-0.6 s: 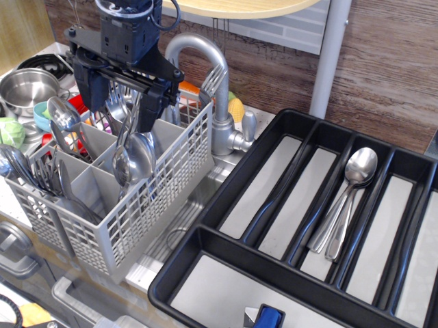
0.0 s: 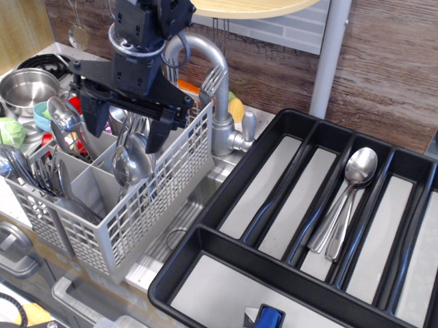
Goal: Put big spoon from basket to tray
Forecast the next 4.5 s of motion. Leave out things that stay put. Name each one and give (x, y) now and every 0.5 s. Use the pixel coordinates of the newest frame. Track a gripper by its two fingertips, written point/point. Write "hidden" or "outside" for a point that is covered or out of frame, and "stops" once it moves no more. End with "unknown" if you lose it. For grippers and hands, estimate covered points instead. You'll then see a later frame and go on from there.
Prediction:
big metal spoon: (130, 195) (129, 194) (128, 194) (125, 193) (118, 181) (100, 138) (134, 97) (192, 74) (274, 114) (323, 161)
black robot gripper: (96, 136)/(151, 152) (88, 146)/(142, 161) (81, 156)/(134, 169) (86, 168)/(124, 176) (82, 159)/(100, 164) (70, 103)/(79, 106) outside outside (269, 42)/(278, 47) (318, 100)/(328, 111)

